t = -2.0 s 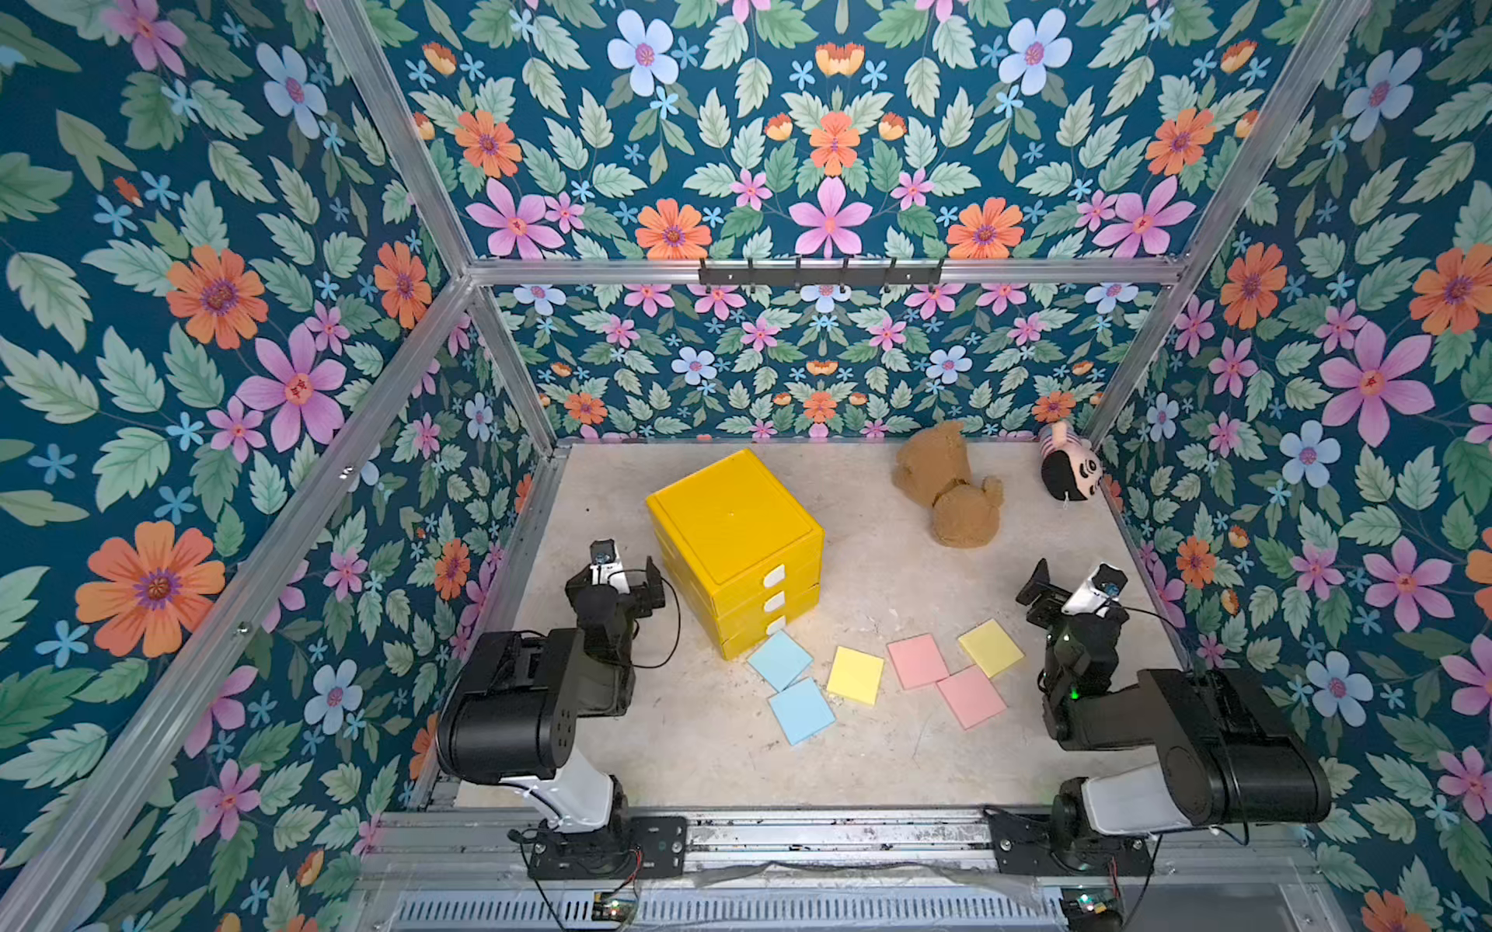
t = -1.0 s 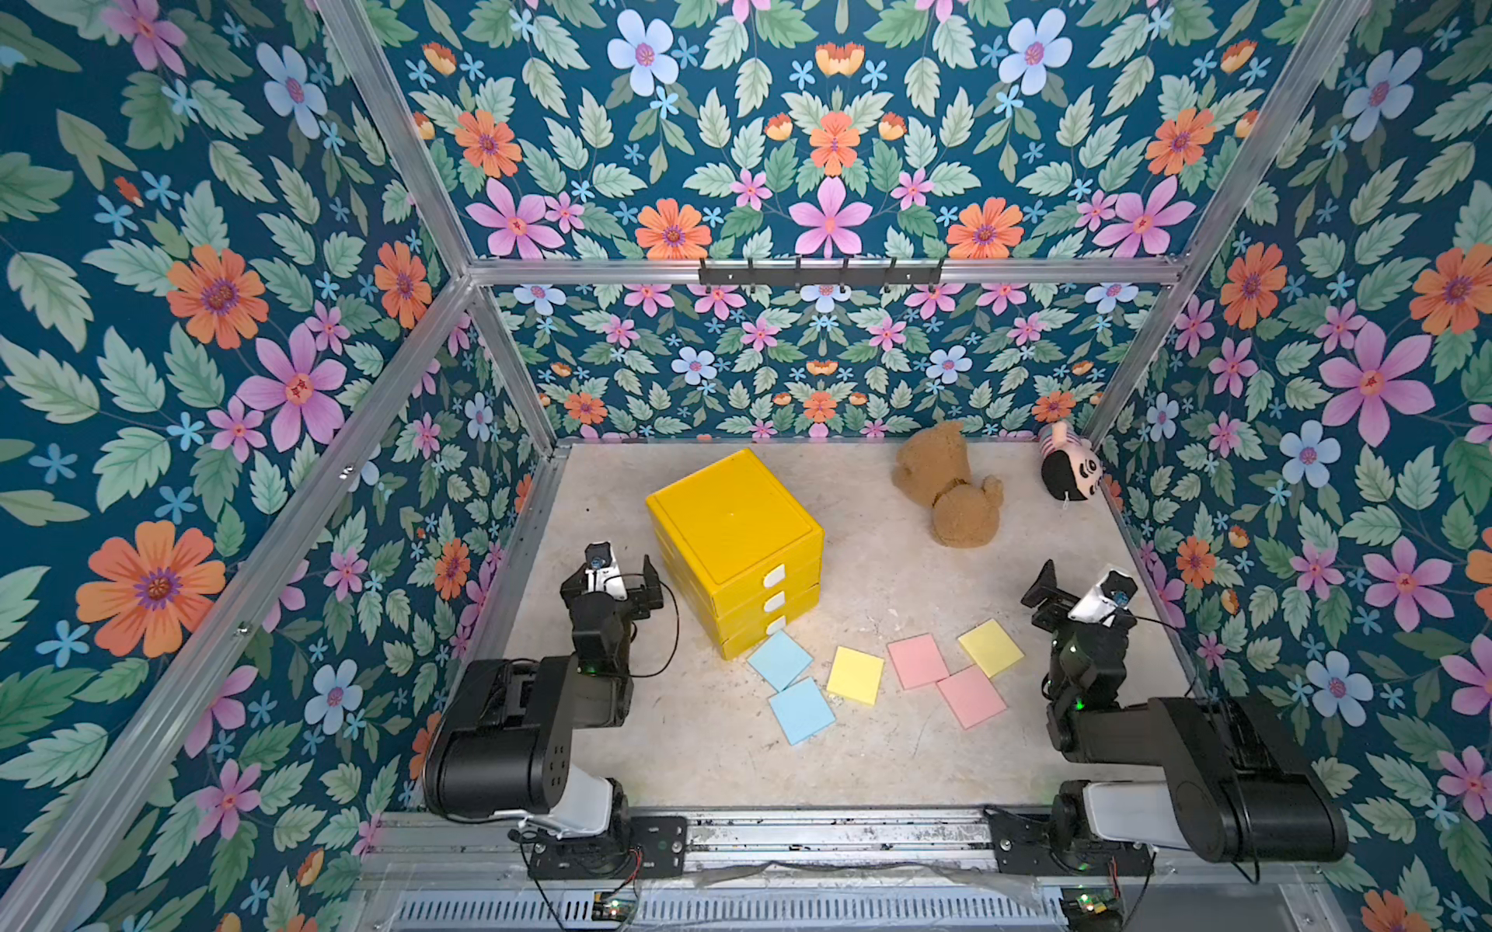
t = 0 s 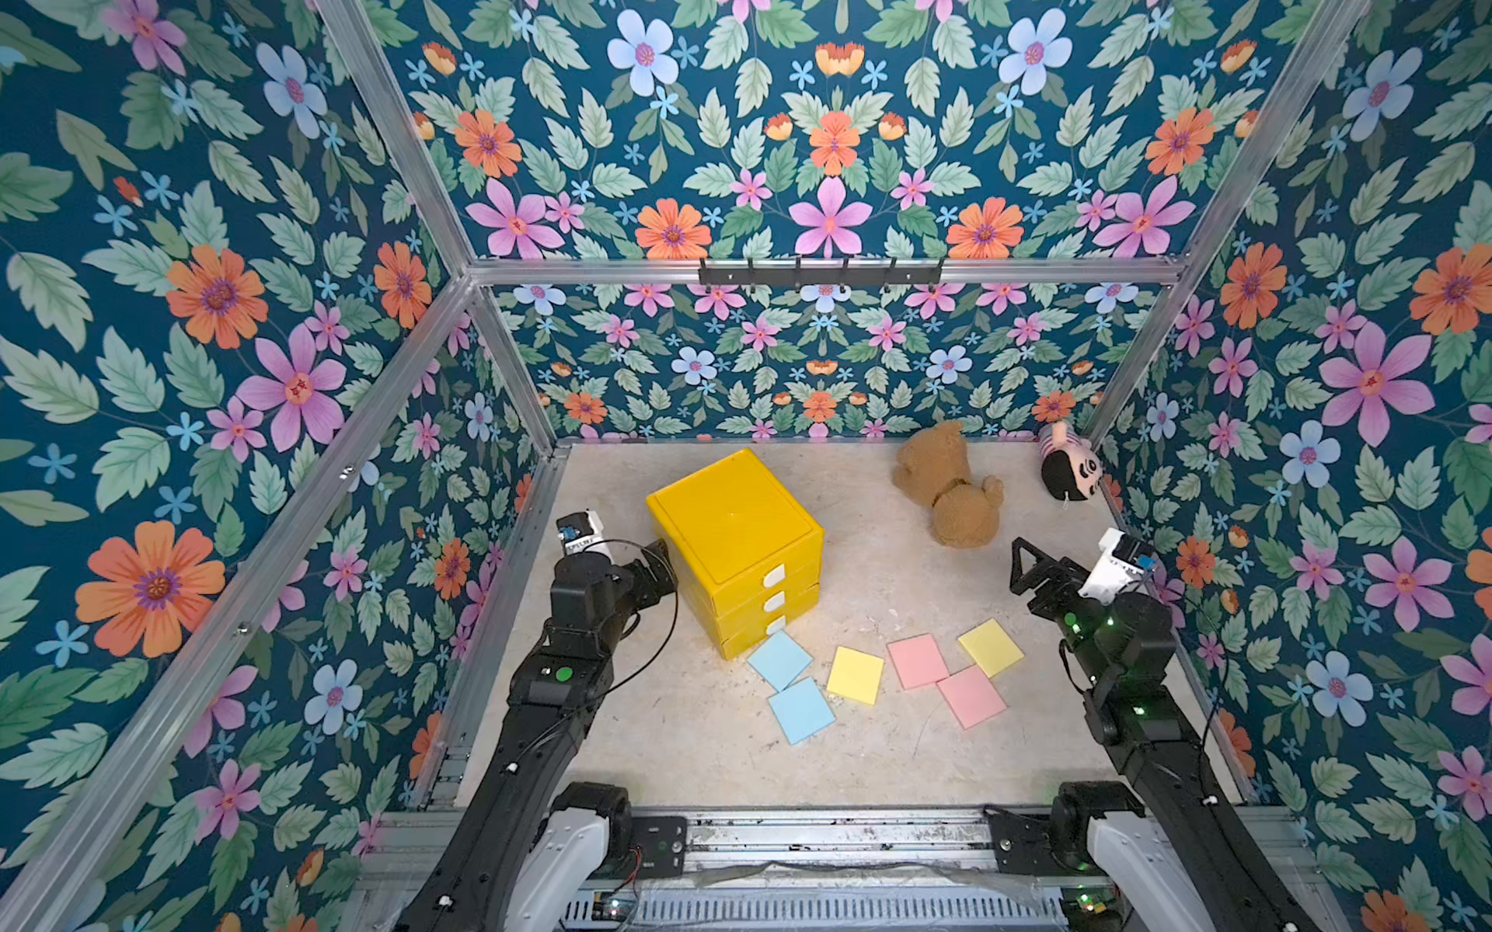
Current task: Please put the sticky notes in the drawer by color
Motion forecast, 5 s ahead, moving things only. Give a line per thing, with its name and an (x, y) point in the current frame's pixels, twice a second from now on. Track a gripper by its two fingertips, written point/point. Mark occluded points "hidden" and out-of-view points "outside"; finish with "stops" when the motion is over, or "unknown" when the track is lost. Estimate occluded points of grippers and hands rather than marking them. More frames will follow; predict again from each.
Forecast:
yellow drawer cabinet: (734, 552) (734, 552) (745, 542) (768, 521) (772, 515) stops
yellow drawer with white handle: (739, 536) (739, 536) (749, 526) (773, 504) stops
robot's left gripper: (605, 564)/(662, 544) (669, 593)/(705, 569) (710, 576)/(731, 554) (736, 550)/(757, 529) (708, 530)/(742, 509) (683, 543)/(723, 522) stops
robot's right gripper: (1015, 541)/(1058, 559) (906, 563)/(950, 568) (857, 571)/(898, 573) (846, 556)/(889, 556) (808, 539)/(856, 527) (794, 535)/(830, 520) (799, 530)/(821, 521) (800, 529)/(820, 519) (800, 525)/(818, 516) (813, 540)/(829, 532) (803, 528)/(834, 514)

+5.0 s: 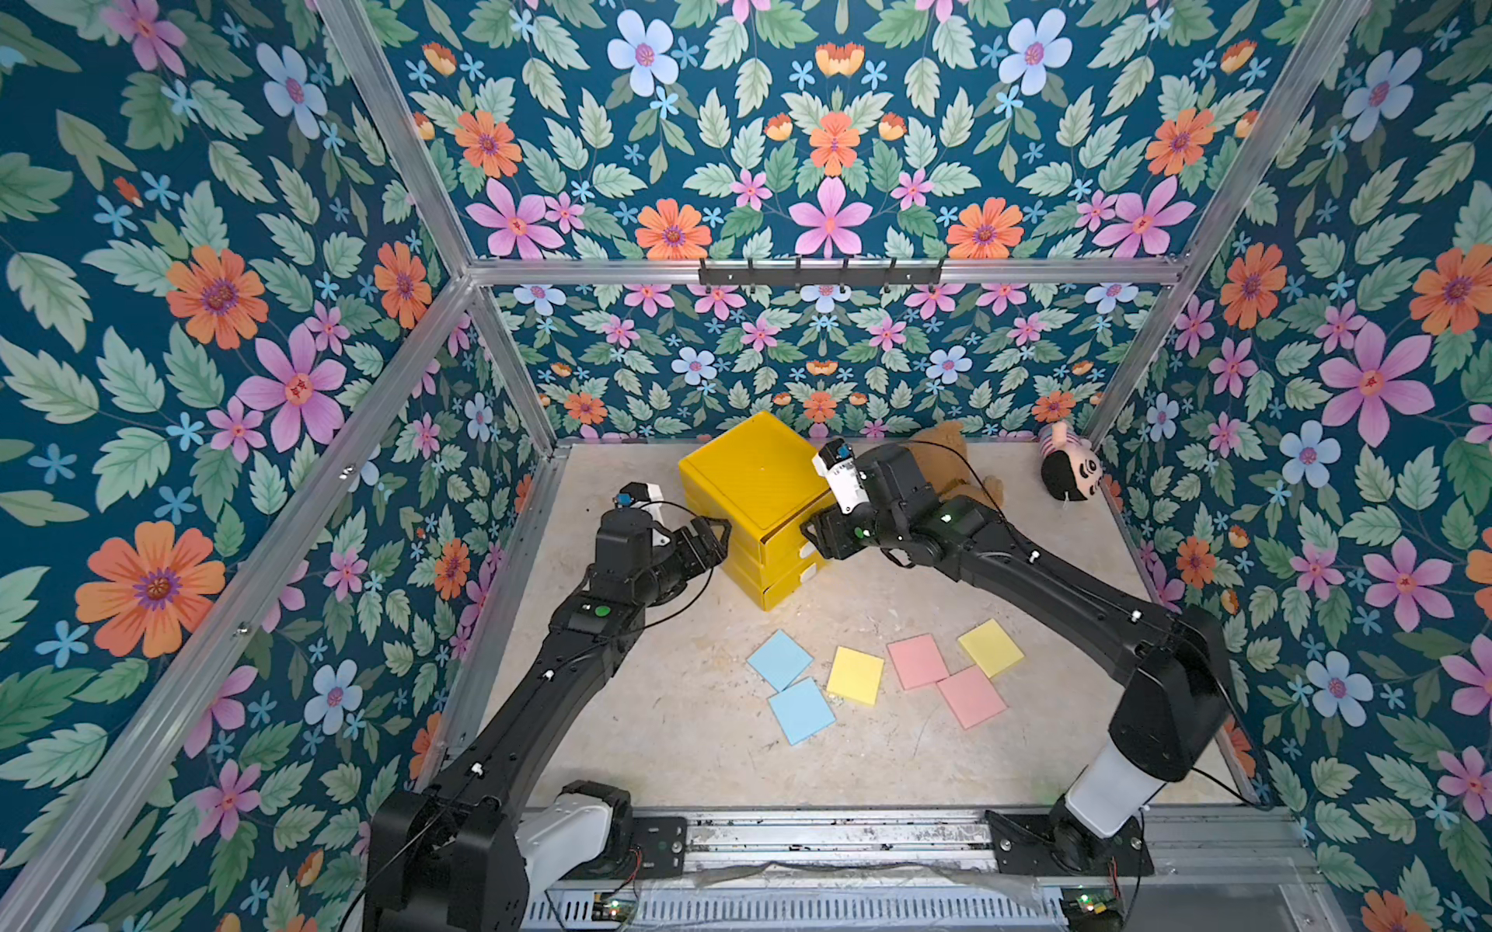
yellow drawer with white handle: (769, 494) (766, 490) (766, 491) (775, 500) (788, 514) (790, 517) (790, 517) (790, 517) (790, 517) (790, 517) (804, 525)
robot's left gripper: (689, 545)/(728, 524) (690, 544)/(729, 522) (690, 545)/(729, 523) (690, 543)/(729, 522) (690, 539)/(730, 518) (689, 535)/(732, 513) (689, 536)/(731, 514) (690, 525)/(736, 507) (782, 502)/(826, 517) (812, 525)/(830, 534) (840, 543)/(843, 544)
robot's right gripper: (803, 528)/(834, 514) (797, 519)/(820, 508) (802, 518)/(817, 511) (816, 532)/(830, 526) (817, 551)/(849, 535) (812, 546)/(842, 533) (817, 546)/(835, 539) (838, 559)/(858, 550) (890, 551)/(930, 549) (893, 566)/(934, 565) (897, 564)/(939, 563)

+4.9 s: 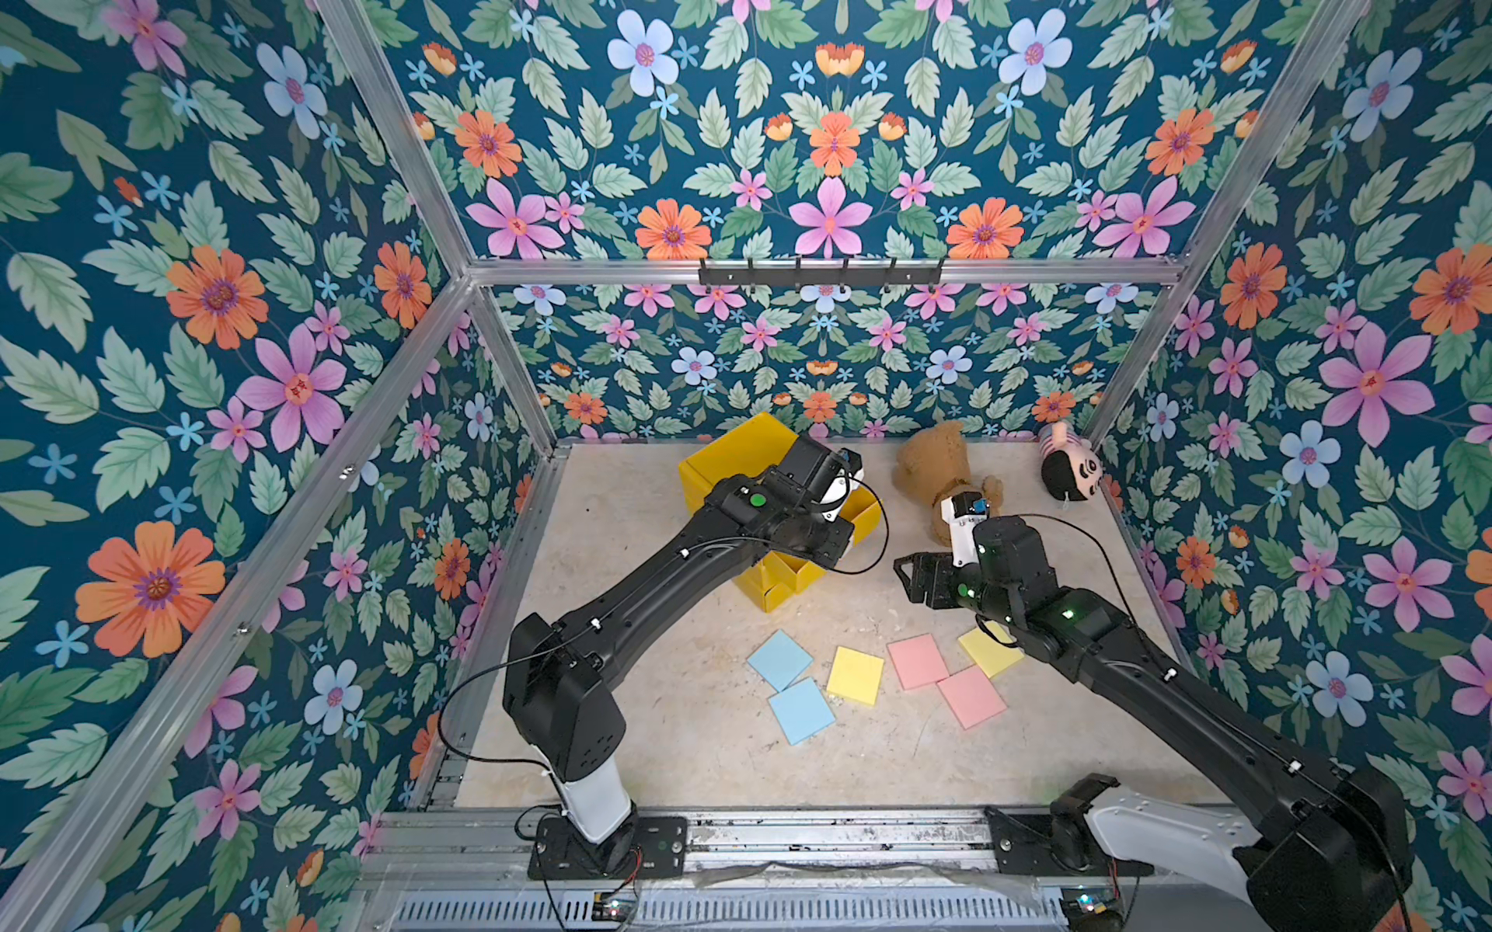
robot's left gripper: (836, 540)/(839, 542) (830, 544)/(849, 555) (818, 505)/(872, 534) (831, 515)/(888, 546) (821, 511)/(880, 542) (816, 509)/(875, 540) (812, 506)/(872, 537) (810, 508)/(869, 540) (809, 506)/(868, 538) (812, 472)/(872, 492) (875, 504)/(929, 496)
robot's right gripper: (895, 564)/(936, 563) (910, 561)/(954, 562) (996, 598)/(1048, 629) (990, 625)/(1035, 659) (968, 607)/(1008, 639) (943, 593)/(996, 613) (948, 630)/(1003, 642) (937, 629)/(991, 638) (940, 637)/(986, 643) (941, 623)/(988, 630) (943, 565)/(989, 574)

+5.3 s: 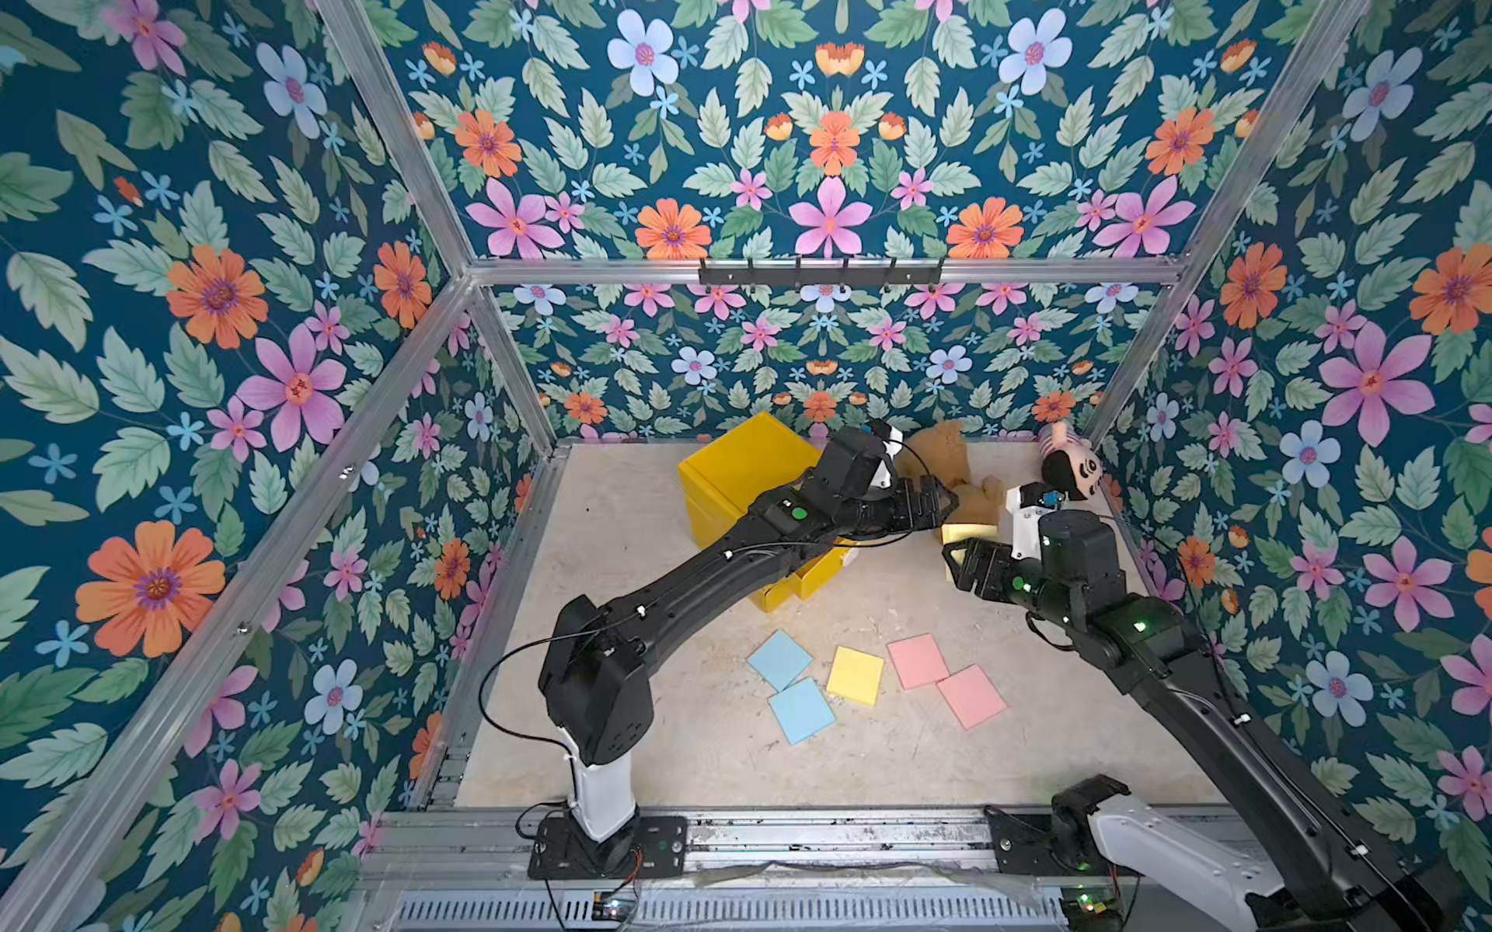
yellow sticky note pad: (967, 545) (967, 552) (963, 548) (946, 527) (944, 517) (956, 518) (951, 513) (904, 505) (858, 499) (832, 511) (830, 527)
robot's left gripper: (907, 511)/(958, 502) (955, 530)/(978, 526) (964, 531)/(966, 531) (924, 490)/(929, 489) (933, 483)/(935, 482) (946, 485)/(948, 484) (855, 442)/(888, 437) (695, 488)/(756, 478) (676, 500)/(742, 492) stops
robot's right gripper: (944, 550)/(988, 558) (945, 549)/(988, 557) (945, 551)/(988, 560) (967, 529)/(994, 543) (981, 526)/(969, 522) (978, 528)/(976, 528) (970, 518)/(968, 520) (886, 505)/(888, 510) (865, 498)/(869, 504) (837, 506)/(841, 512) (844, 491)/(861, 514)

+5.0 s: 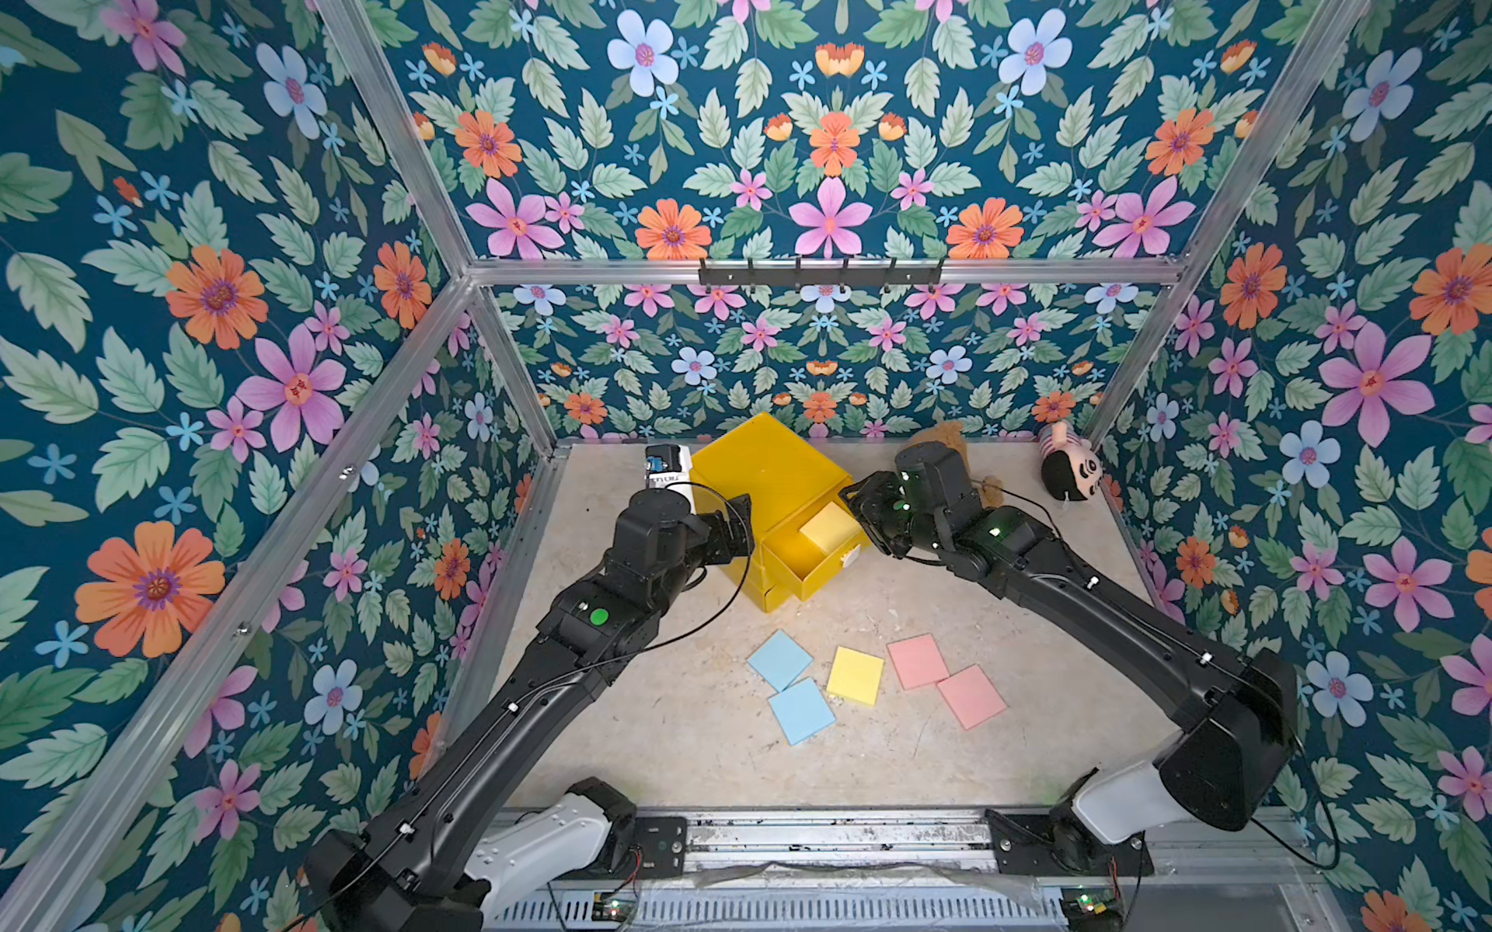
robot's left gripper: (684, 505)/(748, 500) (694, 505)/(757, 502) (673, 562)/(736, 562) (658, 599)/(720, 593) (661, 600)/(723, 594) (664, 598)/(726, 591) (666, 600)/(728, 594) (722, 629)/(769, 610) (782, 643)/(816, 617) (811, 647)/(838, 628) (831, 641)/(841, 633)
robot's right gripper: (842, 491)/(859, 514) (915, 527)/(943, 555) (887, 640)/(935, 662) (826, 667)/(885, 681) (832, 676)/(886, 688) (834, 674)/(881, 683) (830, 677)/(878, 685) (838, 669)/(888, 676) (824, 666)/(873, 670) stops

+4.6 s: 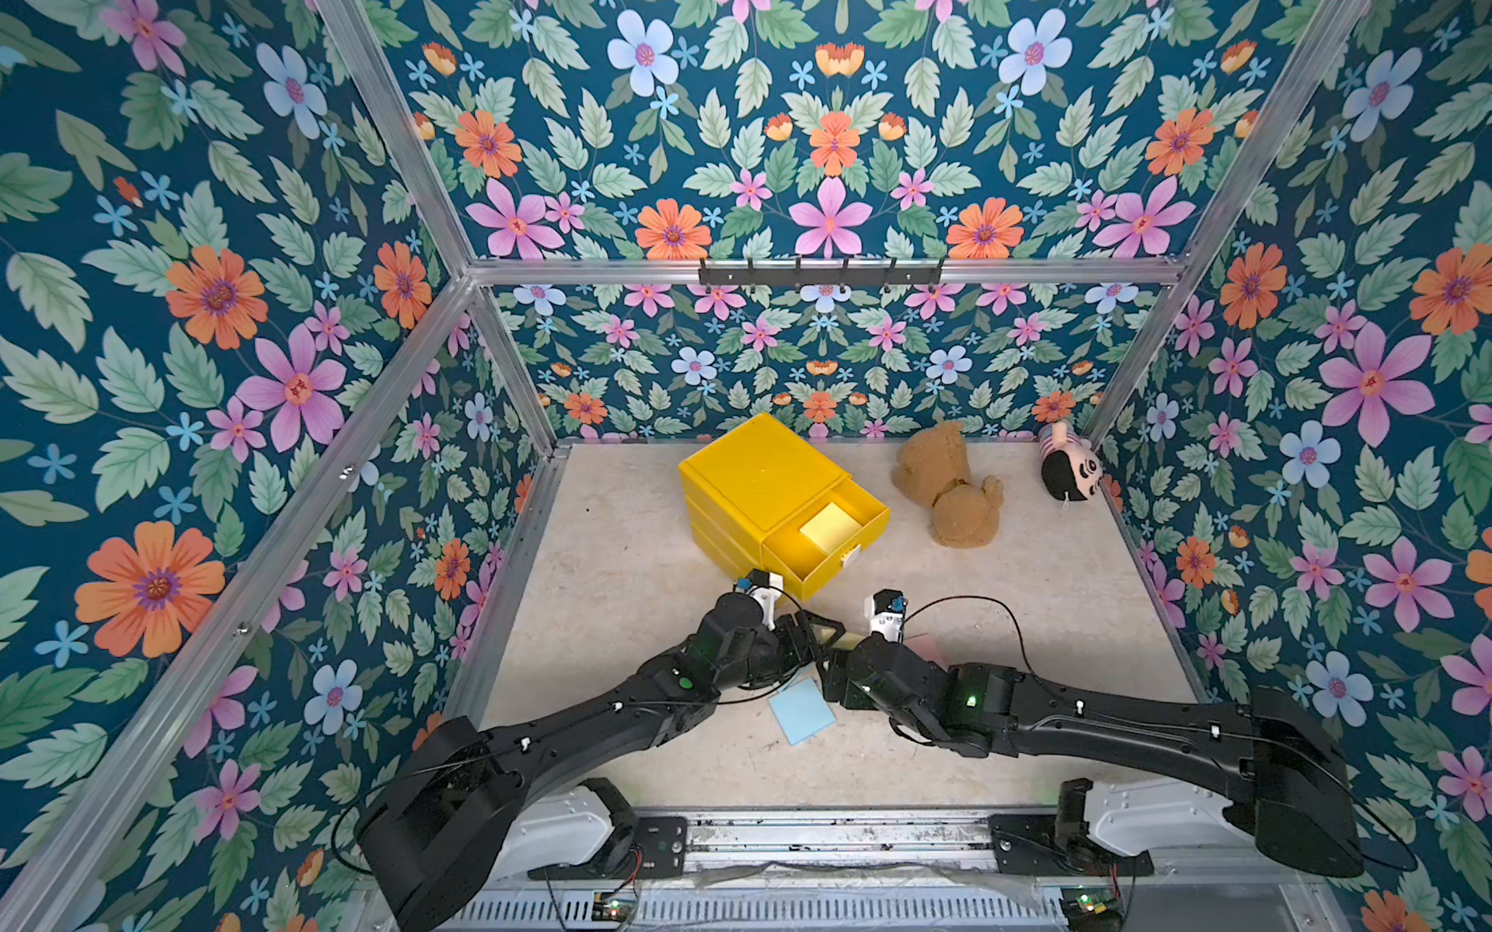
yellow sticky note pad: (844, 655) (845, 653) (846, 647) (853, 619) (865, 590) (872, 594) (881, 564) (876, 536) (852, 516) (828, 512) (830, 514)
robot's left gripper: (820, 645)/(843, 629) (832, 639)/(839, 634) (833, 634)/(837, 632) (833, 591)/(837, 589) (856, 551)/(858, 550) (857, 559)/(859, 558) (840, 549)/(850, 543) (714, 534)/(763, 524) (698, 547)/(752, 539) stops
robot's right gripper: (819, 663)/(866, 666) (821, 662)/(867, 666) (819, 663)/(871, 667) (885, 616)/(896, 621) (883, 609)/(873, 606) (890, 602)/(883, 599) (892, 592)/(890, 591) (901, 525)/(902, 530) (857, 515)/(860, 521) (833, 510)/(836, 515) (840, 512)/(844, 517)

